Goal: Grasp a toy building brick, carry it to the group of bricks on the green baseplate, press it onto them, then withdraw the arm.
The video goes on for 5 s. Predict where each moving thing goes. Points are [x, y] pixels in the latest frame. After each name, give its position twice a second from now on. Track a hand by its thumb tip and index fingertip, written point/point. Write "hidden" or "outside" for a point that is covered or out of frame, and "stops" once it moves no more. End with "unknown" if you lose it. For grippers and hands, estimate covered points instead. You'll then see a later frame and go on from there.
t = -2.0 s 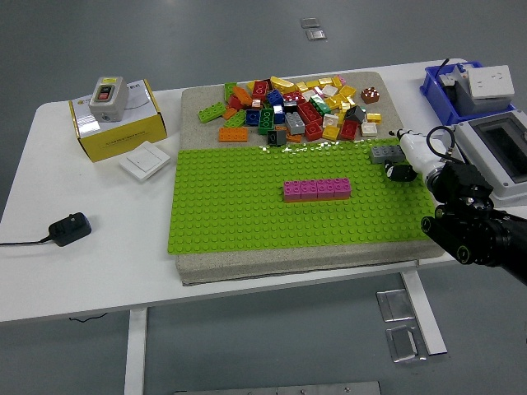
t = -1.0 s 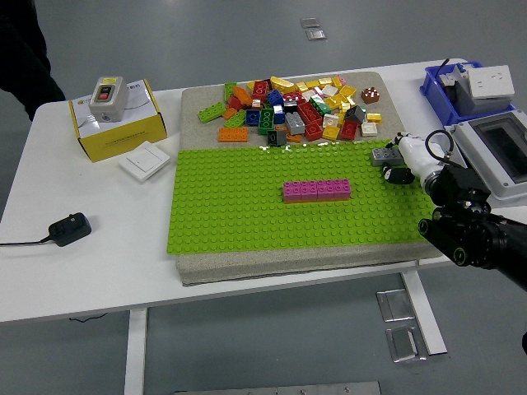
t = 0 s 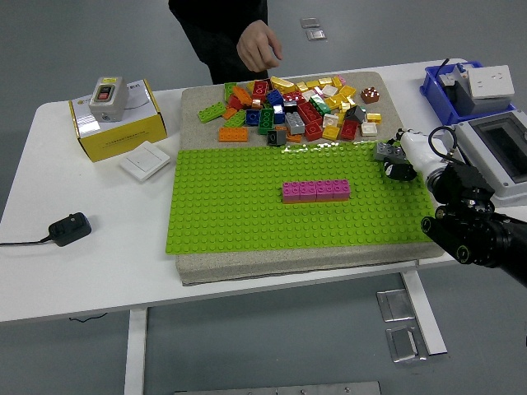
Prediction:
gray 2x4 brick: [390, 153] [394, 142] [342, 156] [294, 166] [298, 183] stops
gray 2x4 brick: [295, 123] [296, 123] [357, 120] [392, 159] stops
white robot hand: [386, 159]/[388, 143] [390, 151]/[392, 132] [340, 165]/[338, 144] [293, 176]/[289, 154] [295, 192]/[292, 172] [294, 193]/[292, 174] [292, 193]/[290, 174] [294, 193]/[291, 173] stops
human hand on the left: [281, 57]/[276, 65] [301, 114]/[288, 123] [353, 113]/[358, 121] [360, 112]/[365, 120] [274, 25]/[267, 31] [124, 1]/[114, 2] outside outside outside outside outside
human hand on the right: outside outside [343, 2]/[347, 7] outside [331, 7]/[336, 13] [309, 21]/[316, 20] outside outside outside outside outside

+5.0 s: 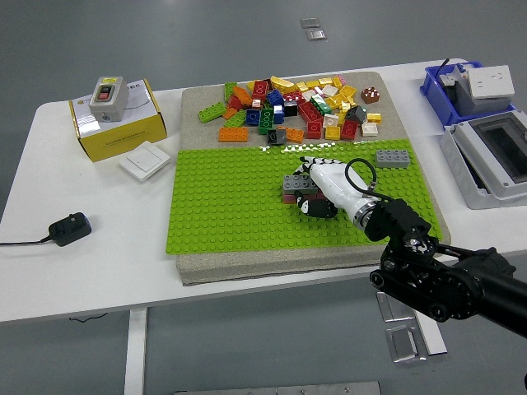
white robot hand: [297, 193]/[294, 174] [297, 193]/[294, 174] [296, 193]/[294, 174] [296, 193]/[294, 174] [296, 193]/[294, 174] [297, 193]/[293, 174] [297, 192]/[291, 170] [294, 191]/[288, 169] [296, 189]/[292, 158] [302, 191]/[298, 170] [302, 196]/[299, 177]

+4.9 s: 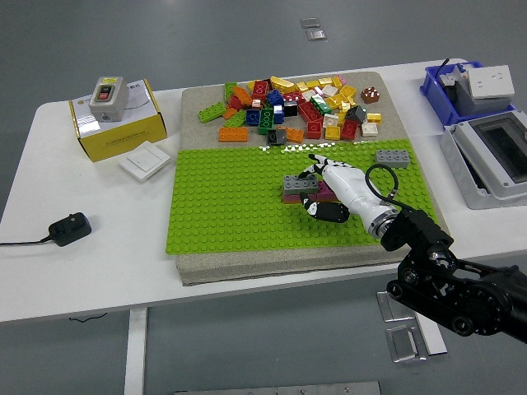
white robot hand: [302, 195]/[300, 176] [300, 200]/[297, 182] [300, 199]/[297, 181] [301, 200]/[297, 180] [301, 198]/[298, 180] [307, 166]/[306, 149] [387, 148]/[390, 124] [408, 153]/[414, 127] [416, 131]/[428, 107] [442, 123]/[451, 106] [445, 133]/[451, 119]

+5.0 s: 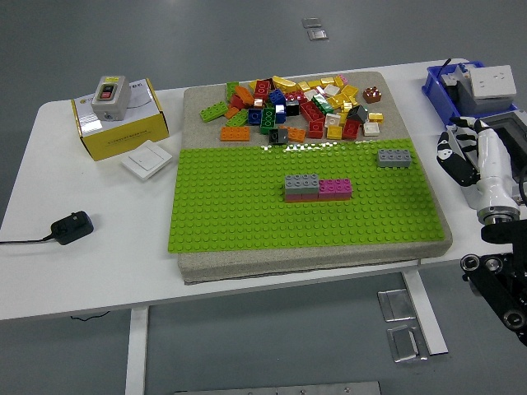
gray 2x4 brick: [301, 184] [301, 184] [301, 184] [301, 184] [301, 184] [301, 184] [301, 184] [301, 184] [291, 189] [283, 193] [288, 191]
gray 2x4 brick: [394, 158] [394, 158] [394, 158] [394, 158] [394, 158] [394, 157] [395, 155] [375, 161] [355, 168] [343, 164] [335, 171]
green baseplate: [302, 196] [302, 196] [302, 196] [302, 196] [302, 196] [302, 196] [302, 196] [302, 196] [292, 201] [285, 205] [289, 202]
white robot hand: [445, 133]/[451, 119] [427, 144]/[429, 132] [405, 148]/[407, 132] [399, 158]/[399, 139] [396, 164]/[396, 144] [394, 164]/[395, 146] [393, 162]/[396, 145] [374, 169]/[374, 151] [355, 176]/[353, 158] [344, 174]/[341, 154] [337, 182]/[333, 160]
human hand on the left: outside outside outside outside outside outside outside [114, 58]/[116, 68] [177, 57]/[178, 65] [230, 81]/[226, 95] [252, 157]/[233, 189]

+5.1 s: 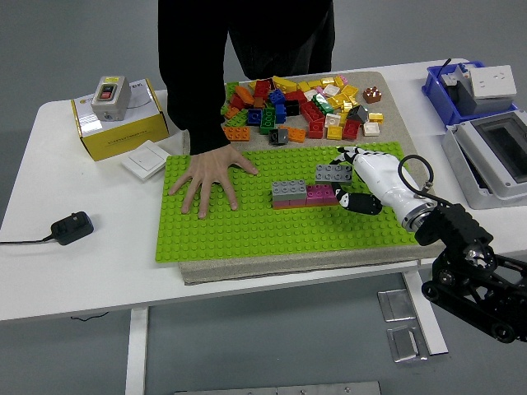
gray 2x4 brick: [289, 190] [300, 188] [298, 188] [296, 188] stops
gray 2x4 brick: [333, 174] [348, 178] [340, 182] [338, 183] [334, 183] [331, 184] stops
small brown brick: [372, 95] [372, 95] [372, 95] [377, 116] [383, 149] [385, 161] stops
white robot hand: [335, 184]/[331, 163] [348, 188]/[346, 166] [342, 192]/[338, 172] [340, 192]/[335, 172] [337, 192]/[332, 172] [333, 193]/[328, 173] [332, 193]/[327, 174] [331, 193]/[326, 174] [330, 193]/[324, 168] [331, 190]/[325, 159] [334, 178]/[329, 153]
human hand on the left: [256, 173]/[235, 208] [265, 173]/[245, 209] [349, 108]/[336, 127] [386, 112]/[377, 119] [375, 121]/[367, 126] [255, 47]/[247, 57] outside outside outside outside outside
human hand on the right: outside [348, 13]/[352, 7] [354, 17]/[359, 8] outside outside [370, 27]/[378, 22] [271, 42]/[278, 40] [95, 38]/[100, 40] [2, 35]/[7, 36] outside outside

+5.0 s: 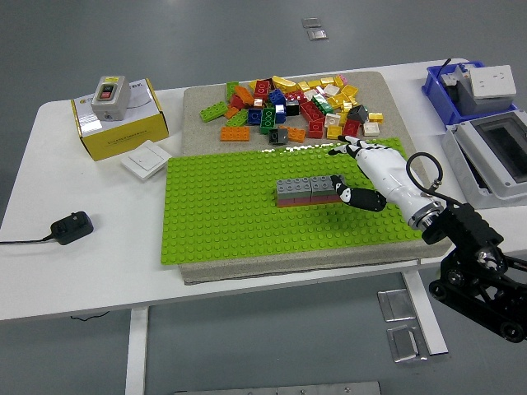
white robot hand: [334, 178]/[329, 153] [324, 185]/[331, 182] [322, 189]/[326, 182] [324, 189]/[326, 182] [324, 189]/[326, 183] [327, 182]/[329, 176] [338, 149]/[338, 144] [403, 162]/[411, 122] [399, 170]/[404, 132] [385, 174]/[389, 137] [381, 174]/[385, 137]

